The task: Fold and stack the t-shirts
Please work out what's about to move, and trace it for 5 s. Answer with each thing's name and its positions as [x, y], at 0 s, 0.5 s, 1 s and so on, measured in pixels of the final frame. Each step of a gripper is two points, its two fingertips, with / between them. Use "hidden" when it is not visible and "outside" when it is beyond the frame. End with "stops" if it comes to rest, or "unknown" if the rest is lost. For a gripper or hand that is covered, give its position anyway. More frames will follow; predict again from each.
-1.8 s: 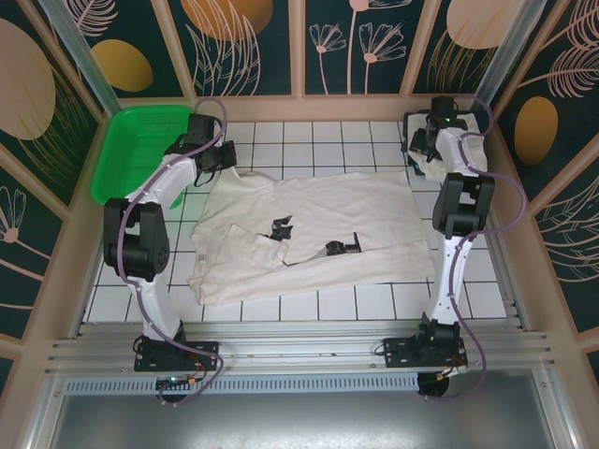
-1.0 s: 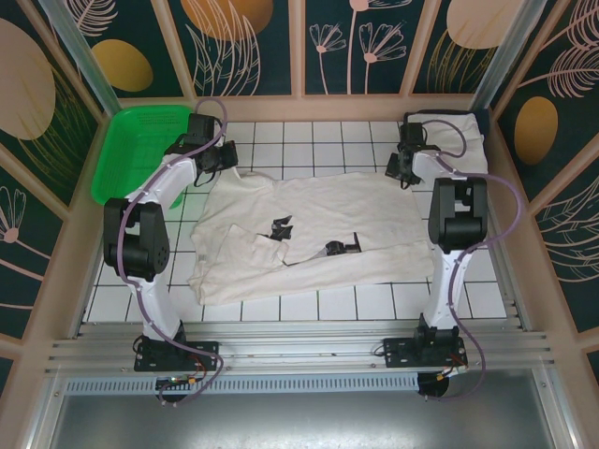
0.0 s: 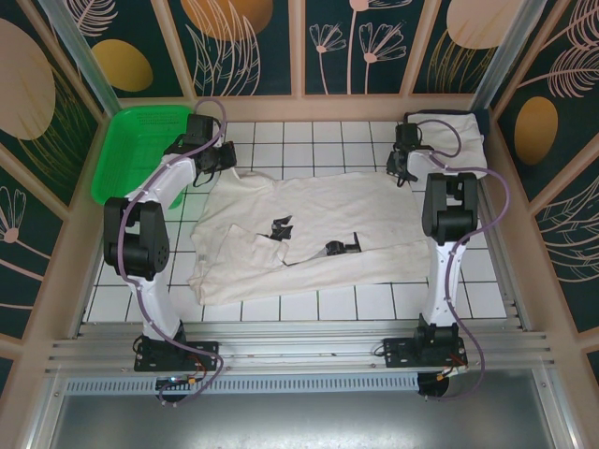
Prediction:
white t-shirt with black print: [307, 234] [307, 234] [307, 233] [307, 233] [307, 232] [308, 242] [309, 253] stops
robot's left gripper: [230, 158]/[230, 158] [230, 158]/[231, 158] [231, 159]/[231, 159] [231, 160]/[231, 160] [230, 158]/[230, 158] [207, 194]/[207, 194] [206, 246]/[206, 246] [210, 257]/[210, 257] [209, 261]/[209, 261] [212, 266]/[212, 266] [225, 282]/[225, 282]
robot's right gripper: [399, 170]/[404, 172] [398, 174]/[407, 176] [397, 173]/[406, 175] [396, 172]/[396, 172] [404, 166]/[404, 166] [420, 184]/[421, 184] [418, 210]/[419, 210] [423, 225]/[424, 226] [415, 216]/[425, 224] [419, 222]/[419, 222] [419, 215]/[424, 219]

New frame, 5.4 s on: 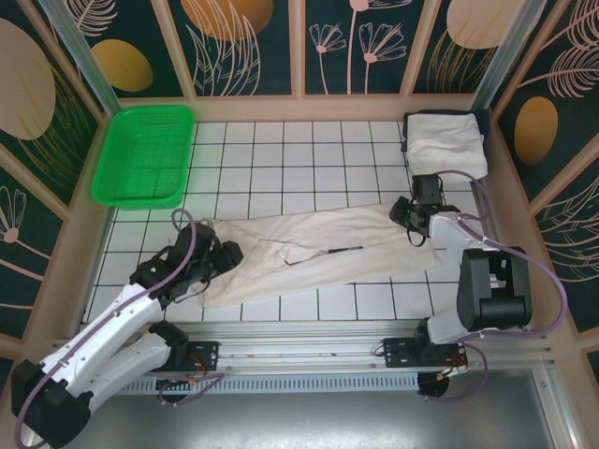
white t-shirt with black print: [312, 250] [312, 250] [312, 250] [312, 250] [312, 250] [316, 231] [317, 233] [318, 235] [309, 234] [297, 231] [289, 229]
robot's left gripper: [225, 259]/[238, 253] [254, 241]/[268, 239] [274, 248]/[283, 248] [281, 269]/[291, 269] [243, 239]/[255, 234] [255, 199]/[265, 196] [260, 166]/[275, 162] [273, 173]/[284, 168] [301, 148]/[311, 144] [290, 147]/[302, 145] [299, 159]/[308, 157]
robot's right gripper: [397, 213]/[404, 216] [409, 225]/[415, 229] [409, 224]/[414, 228] [409, 224]/[415, 228] [387, 218]/[394, 222] [387, 229]/[396, 234] [364, 236]/[374, 240] [342, 252]/[352, 254] [285, 262]/[295, 263] [306, 261]/[315, 262] [278, 269]/[287, 270]

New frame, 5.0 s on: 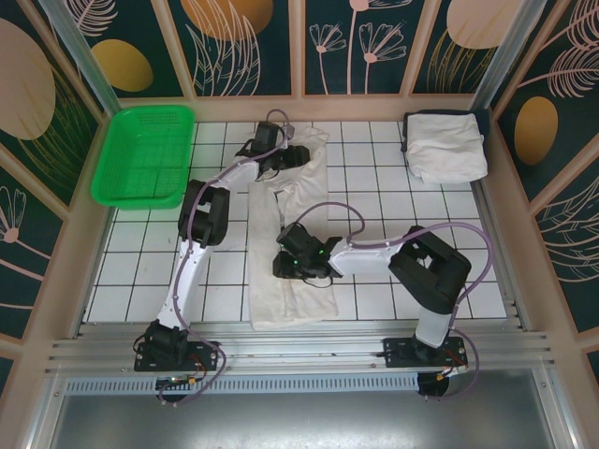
white t-shirt with black print: [289, 229] [287, 228] [287, 228] [287, 228] [287, 226] [287, 224] [288, 200] [288, 191] [288, 191] [288, 191] [293, 188]
robot's left gripper: [298, 159]/[308, 157] [302, 143]/[314, 139] [255, 243]/[270, 240] [235, 307]/[250, 301] [244, 317]/[254, 314] [254, 313]/[254, 313] [248, 224]/[248, 224] [258, 201]/[258, 201] [254, 197]/[259, 195] [255, 179]/[264, 177] [242, 189]/[259, 184]
robot's right gripper: [278, 269]/[287, 270] [288, 262]/[306, 262] [316, 302]/[335, 303] [320, 315]/[335, 315] [323, 315]/[328, 315] [318, 306]/[318, 306] [314, 224]/[314, 224] [318, 193]/[318, 193] [319, 198]/[324, 199] [297, 214]/[306, 213] [314, 200]/[320, 200]

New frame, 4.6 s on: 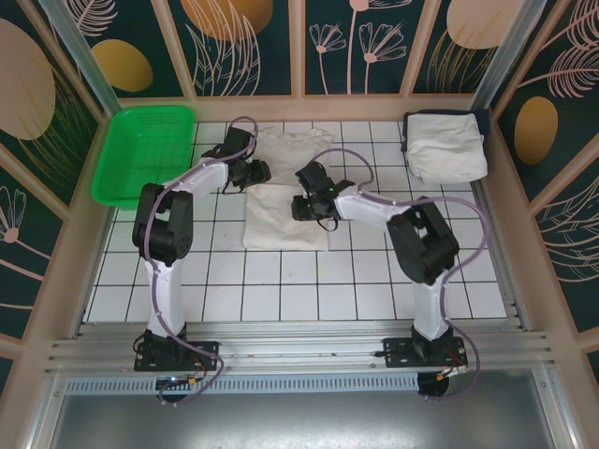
robot's left gripper: [254, 179]/[265, 176] [237, 200]/[254, 195] [246, 243]/[263, 237] [257, 242]/[263, 240] [259, 244]/[259, 244] [251, 231]/[251, 231] [252, 186]/[252, 186] [254, 171]/[254, 171] [248, 165]/[254, 162] [254, 166]/[263, 163] [256, 190]/[264, 188]
robot's right gripper: [298, 212]/[306, 211] [316, 204]/[323, 204] [326, 236]/[342, 237] [326, 236]/[335, 237] [333, 242]/[333, 242] [332, 236]/[332, 236] [332, 193]/[332, 193] [334, 172]/[334, 172] [327, 155]/[332, 157] [317, 163]/[320, 164] [323, 162]/[325, 162]

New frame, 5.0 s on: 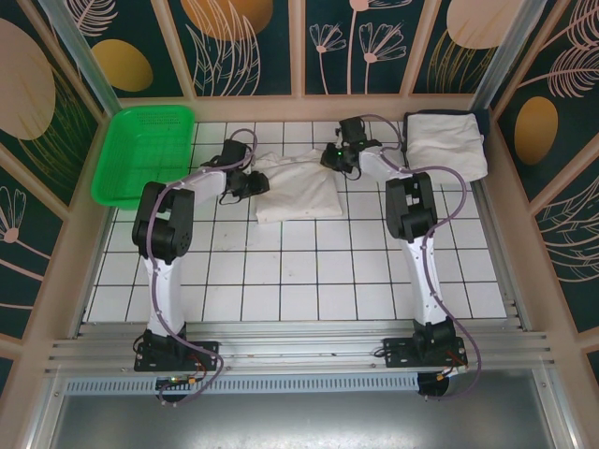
white t-shirt with black print: [297, 187] [296, 190] [296, 199] [296, 215] [296, 215] [296, 215] [307, 216] [313, 217] stops
robot's left gripper: [256, 190]/[265, 187] [269, 197]/[280, 195] [262, 203]/[272, 200] [275, 180]/[285, 177] [255, 179]/[271, 176] [246, 208]/[262, 205] [243, 208]/[259, 204] [252, 210]/[264, 206] [261, 218]/[275, 214] [266, 219]/[280, 216] [266, 220]/[280, 217]
robot's right gripper: [323, 162]/[325, 162] [324, 172]/[329, 173] [317, 211]/[319, 211] [290, 239]/[297, 241] [312, 207]/[322, 209] [315, 211]/[319, 212] [324, 198]/[324, 198] [327, 197]/[327, 197] [350, 223]/[350, 223] [355, 218]/[364, 220] [349, 200]/[353, 202]

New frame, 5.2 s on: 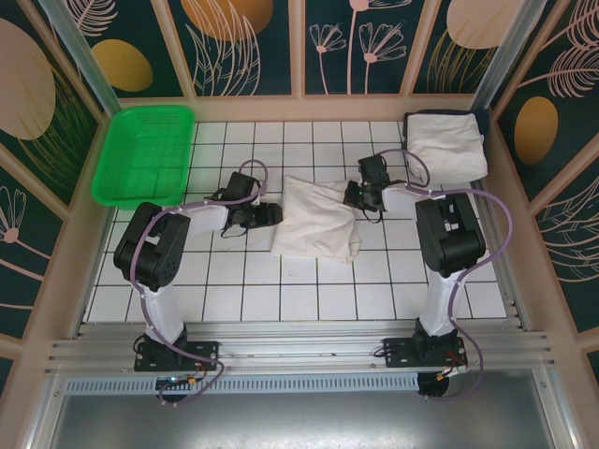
robot's right gripper: [349, 198]/[351, 198] [349, 193]/[356, 195] [350, 194]/[350, 194] [350, 179]/[350, 179] [349, 201]/[363, 205] [342, 219]/[357, 223] [328, 217]/[339, 221] [333, 213]/[345, 217] [336, 213]/[349, 216] [340, 217]/[351, 220] [338, 214]/[339, 214]

